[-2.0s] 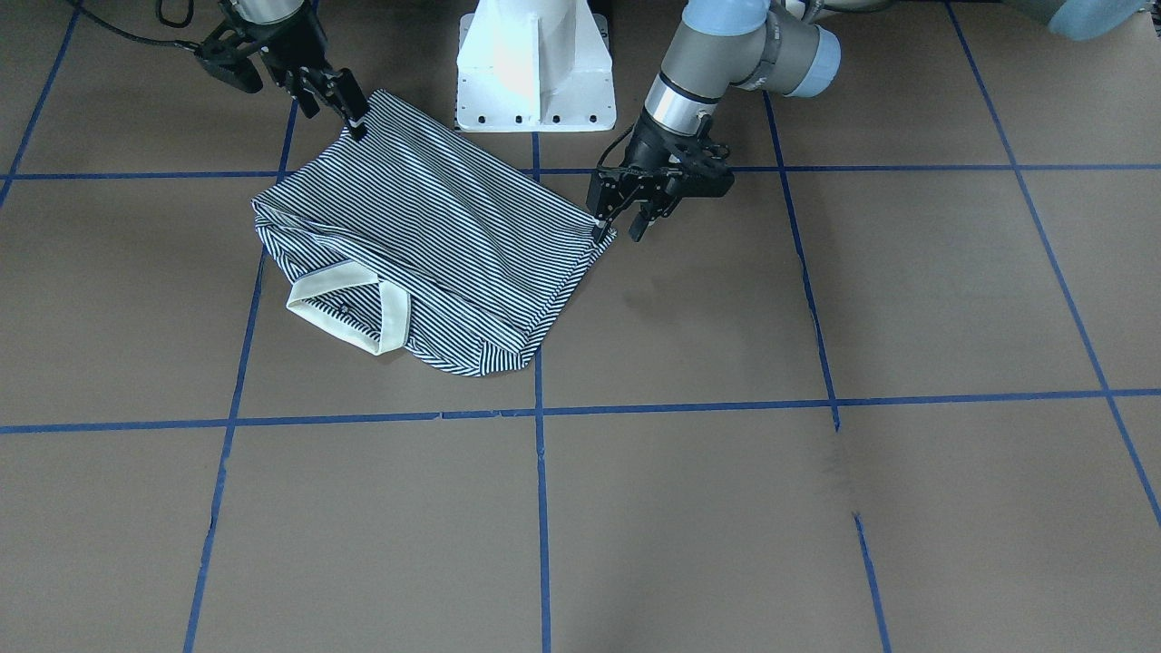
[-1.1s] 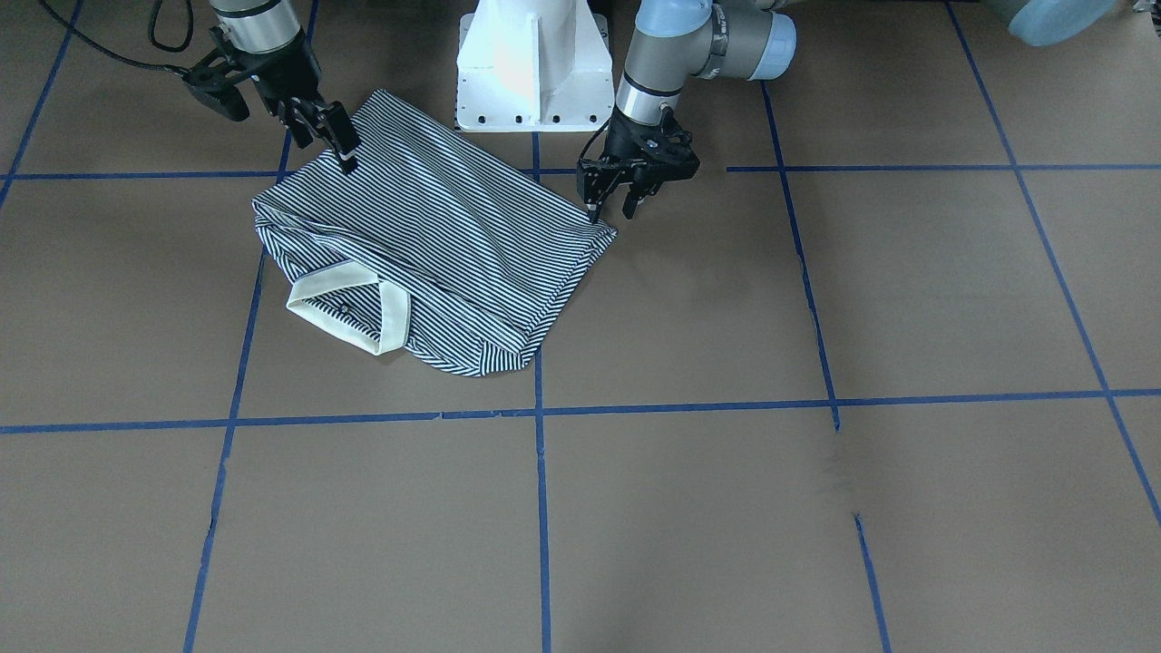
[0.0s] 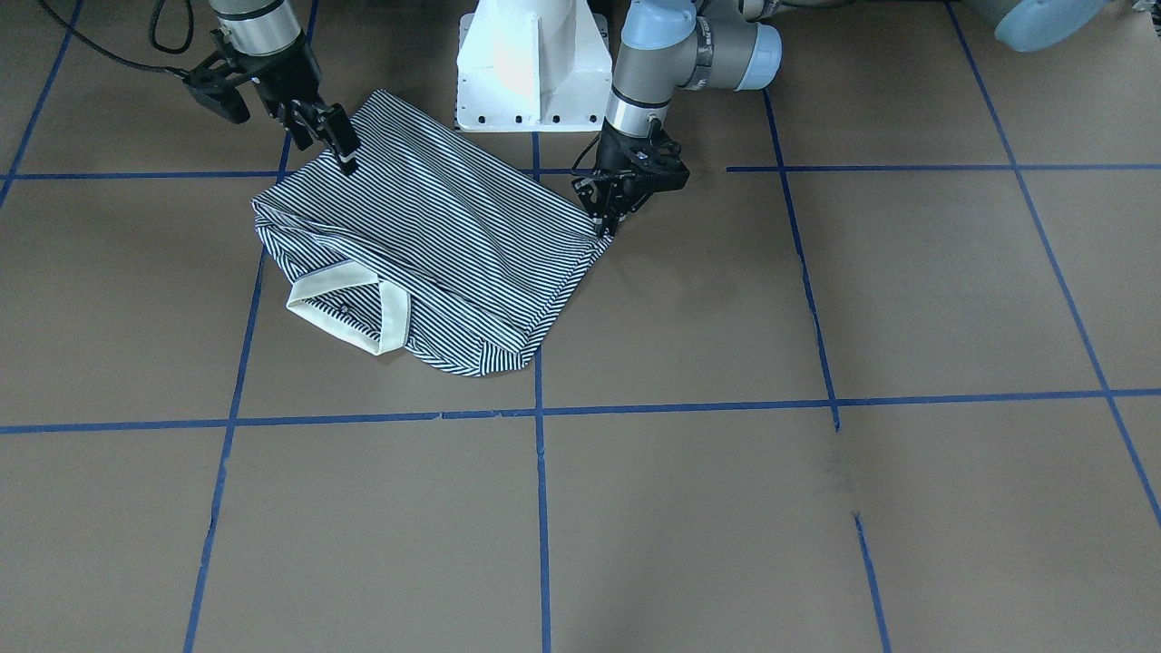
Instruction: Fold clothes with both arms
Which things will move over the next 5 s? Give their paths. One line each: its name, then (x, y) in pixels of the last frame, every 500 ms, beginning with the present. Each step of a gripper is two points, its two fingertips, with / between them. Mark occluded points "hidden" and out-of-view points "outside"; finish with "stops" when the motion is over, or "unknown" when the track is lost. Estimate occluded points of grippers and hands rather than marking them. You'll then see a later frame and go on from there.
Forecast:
striped shirt with white collar: (430, 245) (469, 272) (509, 299) (533, 322) (550, 343) (567, 365) stops
robot's left gripper: (607, 237)/(600, 238) (629, 264)/(628, 264) (680, 352)/(679, 352) (698, 484)/(697, 484) (723, 492)/(701, 494) (787, 402)/(747, 399) (792, 389)/(751, 385) stops
robot's right gripper: (352, 174)/(310, 150) (353, 174)/(312, 151) (355, 178)/(314, 155) (388, 174)/(348, 156) (429, 197)/(387, 181) (488, 263)/(433, 249) (520, 296)/(459, 289) (521, 300)/(460, 297) (481, 306)/(419, 305) (417, 314)/(351, 315) (445, 332)/(376, 331)

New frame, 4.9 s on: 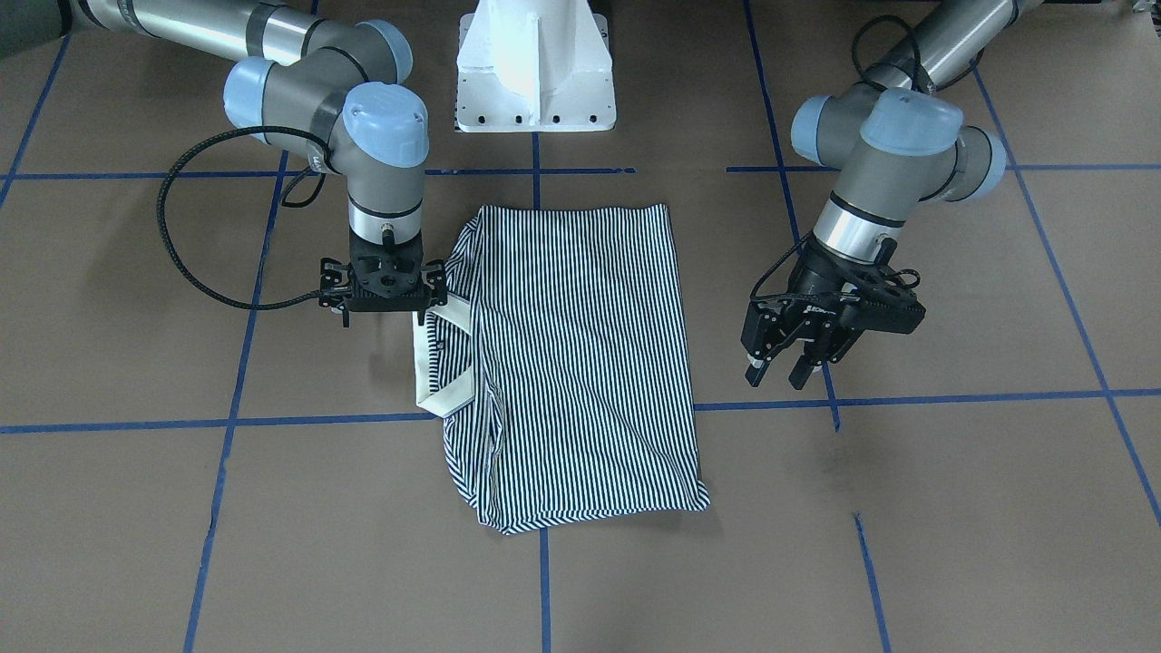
robot's left gripper: (791, 387)/(750, 383) (789, 384)/(748, 380) (787, 377)/(747, 372) (789, 368)/(748, 363) stops
robot's right gripper: (431, 329)/(363, 330) (482, 352)/(415, 346) (510, 414)/(442, 404) (465, 441)/(397, 433) (466, 386)/(400, 375) (477, 301)/(442, 290) (495, 259)/(464, 245) (500, 230)/(467, 213) (496, 237)/(463, 219) stops

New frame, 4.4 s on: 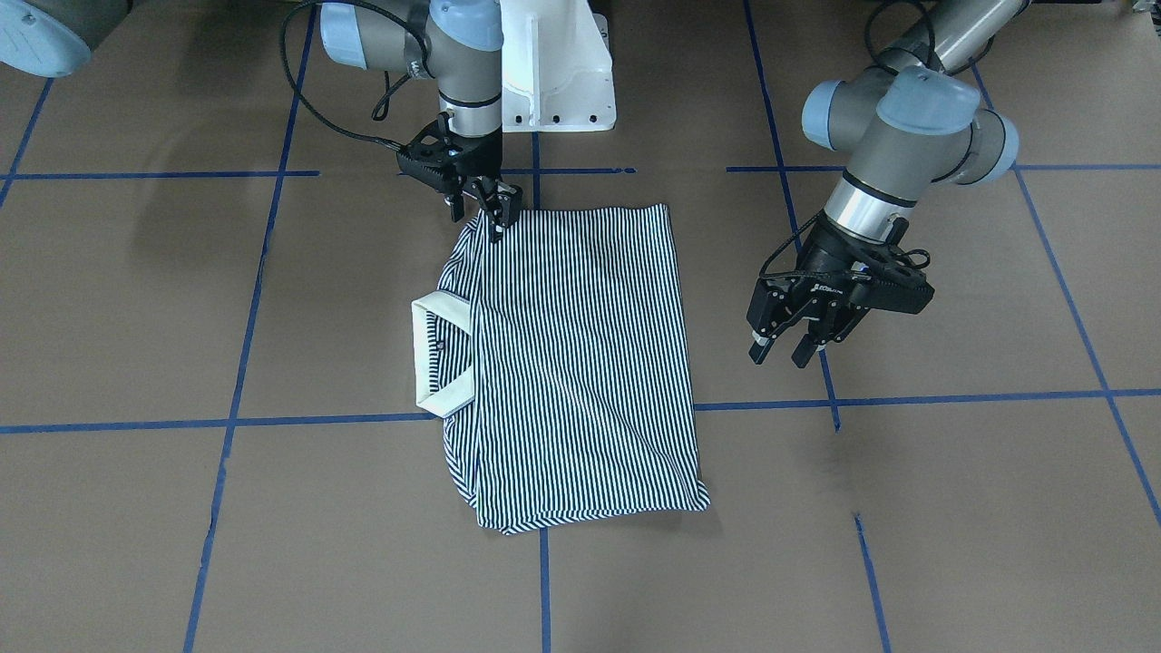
robot's left gripper: (794, 367)/(754, 362) (796, 365)/(756, 360) (796, 364)/(756, 359) (796, 364)/(756, 359) (769, 333)/(731, 329) (679, 234)/(646, 235) (666, 205)/(639, 208) (664, 205)/(641, 209) (662, 203)/(641, 207) (662, 204)/(643, 208) (654, 206)/(651, 207)
robot's right gripper: (497, 241)/(460, 221) (494, 241)/(462, 223) (490, 241)/(467, 228) (488, 228)/(485, 227) (491, 222)/(488, 220) (487, 214)/(484, 212) stops

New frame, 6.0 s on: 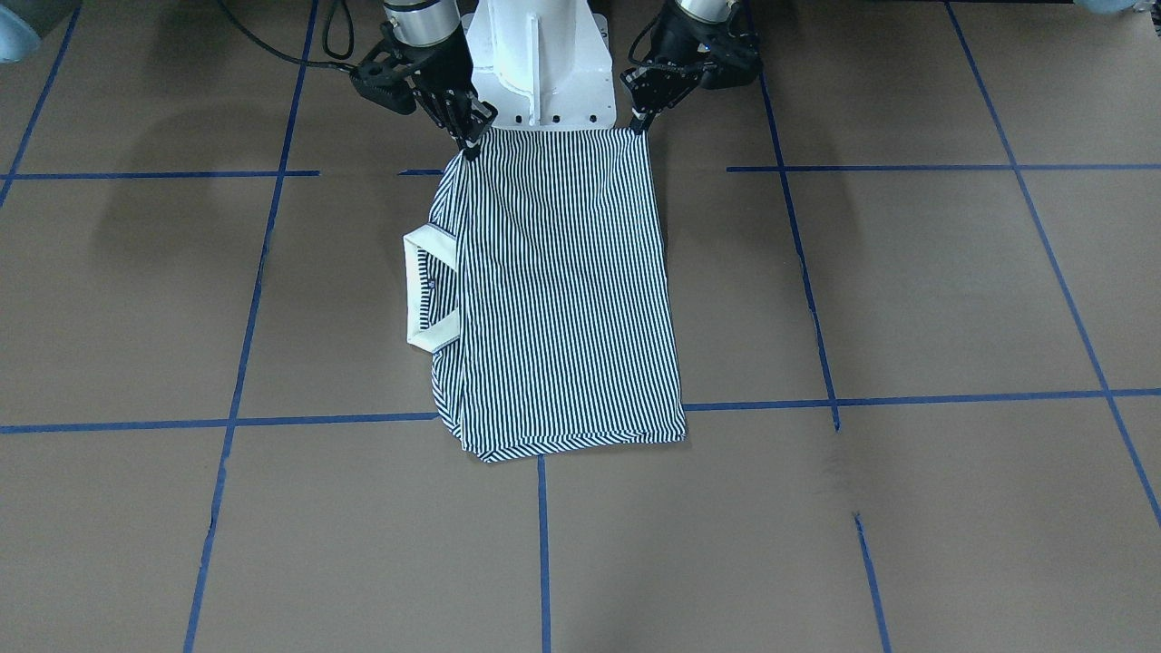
striped shirt with white collar: (551, 296) (551, 319) (554, 337) (556, 355) (559, 372) (560, 377) (562, 380) stops
robot's left gripper: (637, 137)/(636, 137) (632, 181)/(631, 181) (658, 277)/(656, 278) (686, 332)/(684, 332) (694, 387)/(692, 387) (709, 442)/(703, 443) (703, 440)/(687, 442) (713, 393)/(710, 393) (721, 384)/(721, 384) stops
robot's right gripper: (474, 160)/(472, 159) (466, 215)/(463, 214) (475, 330)/(473, 328) (477, 372)/(475, 370) (482, 397)/(480, 395) (488, 480)/(461, 447) (499, 480)/(465, 439) (545, 393)/(528, 381) (563, 376)/(563, 376) (546, 414)/(546, 414) (487, 494)/(487, 494)

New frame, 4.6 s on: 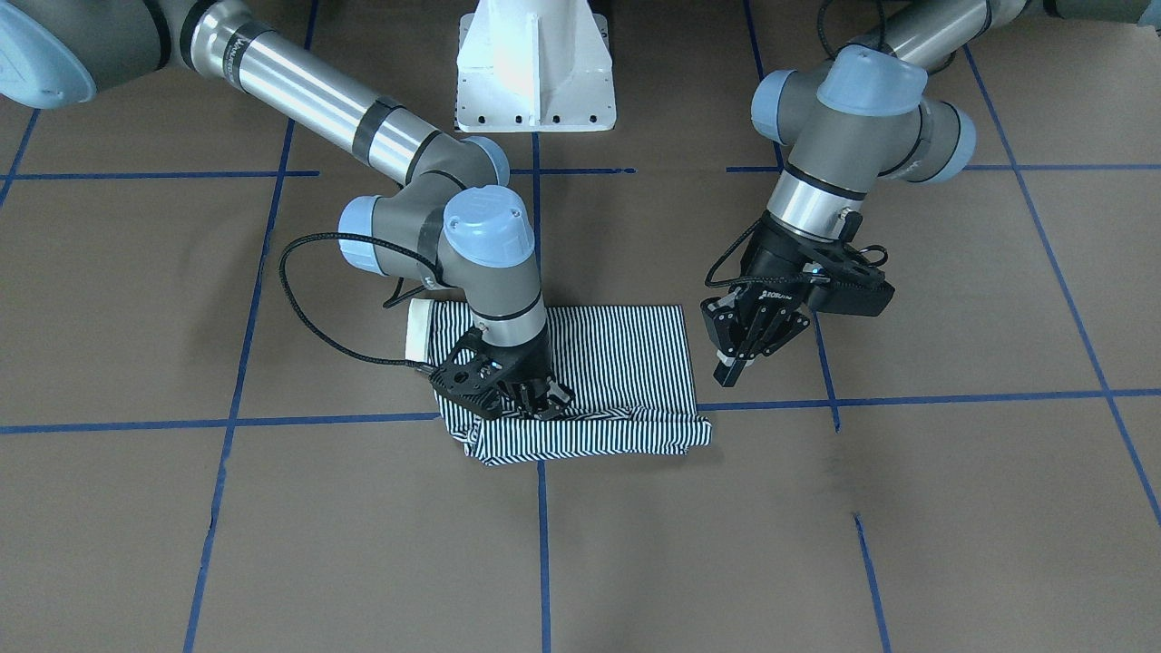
robot's left gripper: (722, 384)/(722, 384) (723, 382)/(722, 382) (655, 367)/(654, 367) (603, 397)/(603, 397) (614, 434)/(614, 434) (669, 520)/(668, 520) (756, 518)/(755, 518) (937, 461)/(936, 461) outside outside outside
robot's right gripper: (539, 424)/(539, 424) (484, 503)/(484, 503) (447, 537)/(447, 537) (381, 525)/(381, 525) (359, 509)/(359, 509) (352, 497)/(352, 497) (294, 489)/(294, 489) (80, 478)/(80, 478) outside outside outside

